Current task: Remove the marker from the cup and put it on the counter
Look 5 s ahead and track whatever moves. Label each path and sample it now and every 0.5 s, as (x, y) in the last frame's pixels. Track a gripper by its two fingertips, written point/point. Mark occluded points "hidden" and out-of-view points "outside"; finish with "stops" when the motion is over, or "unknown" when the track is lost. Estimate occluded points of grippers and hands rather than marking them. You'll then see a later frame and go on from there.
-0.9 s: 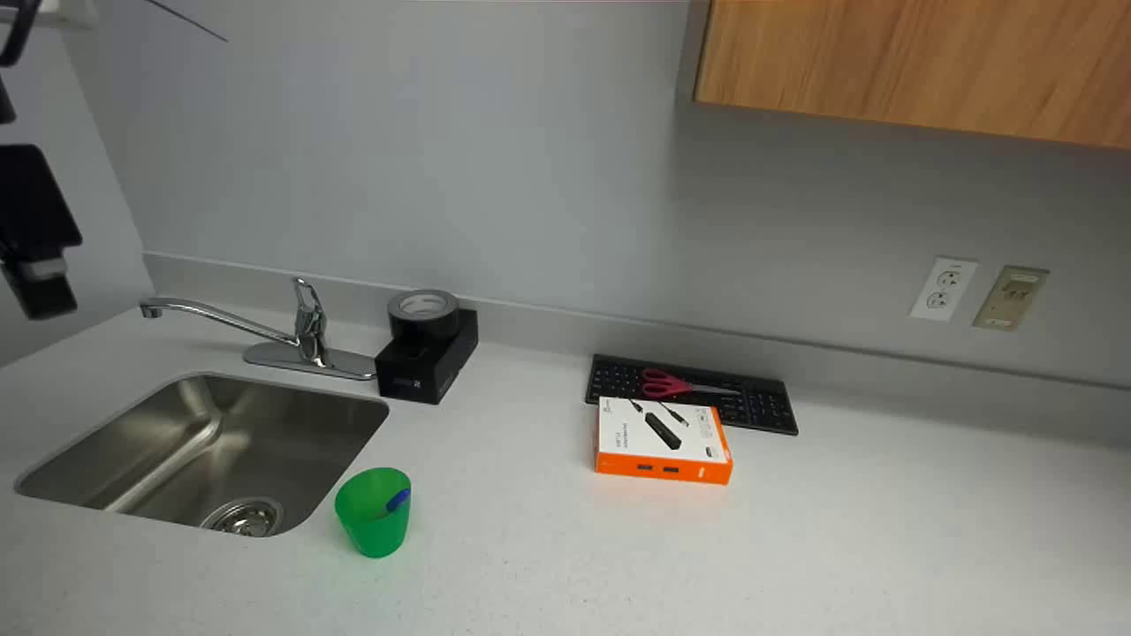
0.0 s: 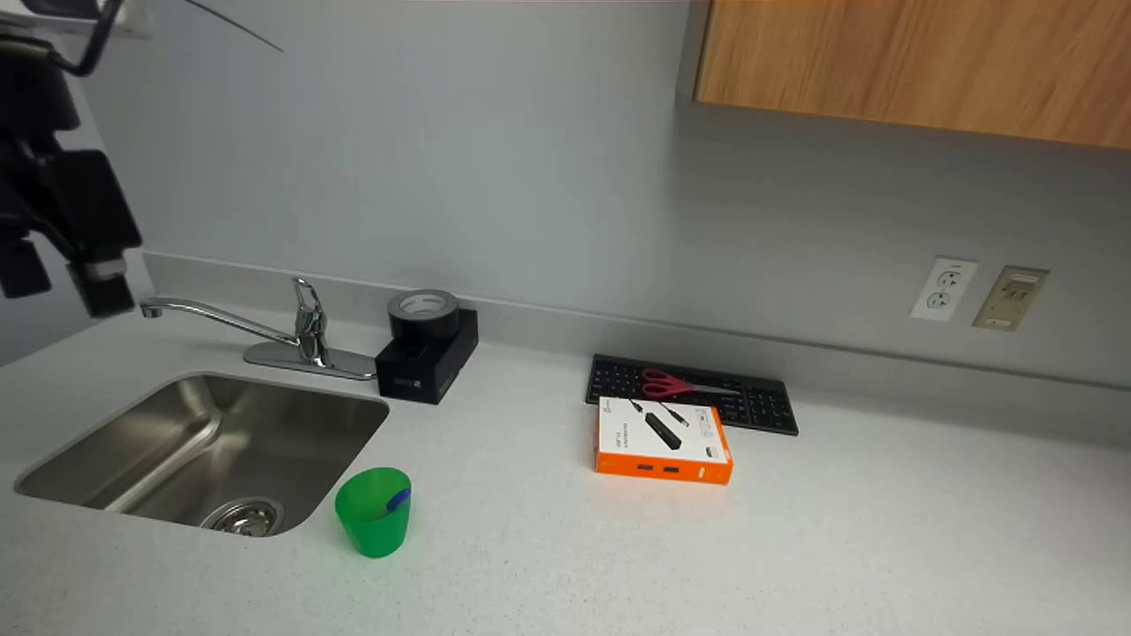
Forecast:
black robot gripper: (26, 293)/(111, 313) (201, 348)/(279, 370) (217, 378)/(295, 401) (251, 405)/(337, 418) (327, 426)/(413, 445) (362, 459)/(444, 484) (364, 461)/(444, 486) (364, 475)/(442, 498) (357, 499)/(433, 521) (361, 503)/(421, 520) (372, 504)/(398, 511)

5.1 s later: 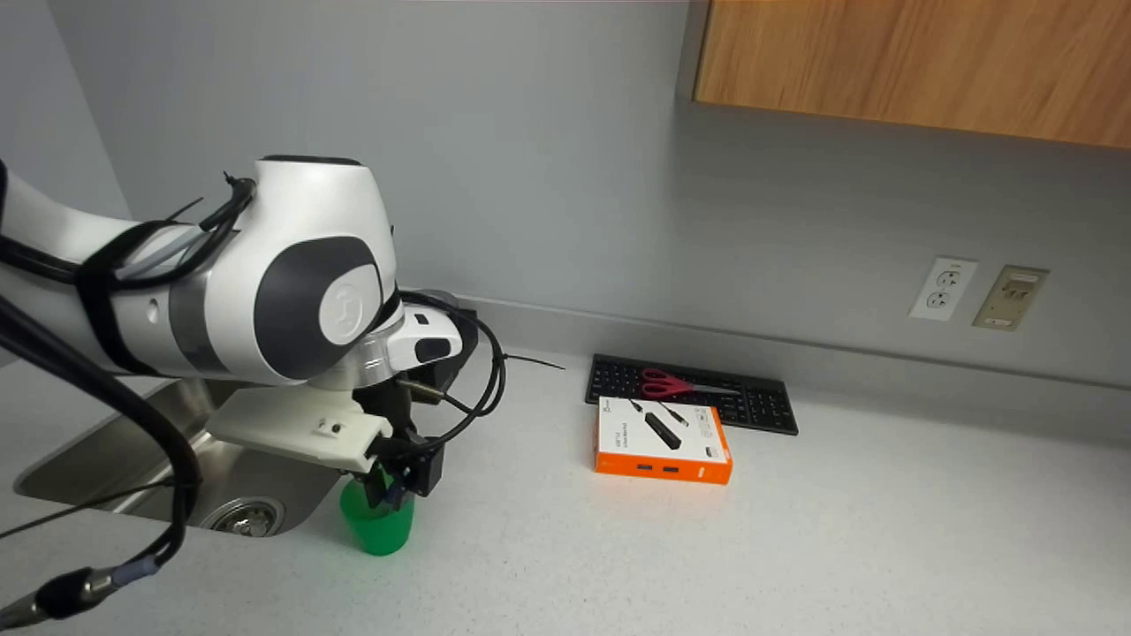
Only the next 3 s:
blue-capped marker: (380, 511) (396, 493) (403, 440) (457, 412) (541, 461) (540, 486) (525, 491)
green plastic cup: (378, 511) (398, 506) (406, 495) stops
black robot gripper: (375, 504)/(394, 509) (380, 488)/(399, 493) (384, 435)/(401, 440) (438, 413)/(454, 419) (527, 461)/(543, 465) (526, 494)/(545, 499) (493, 479)/(532, 505)

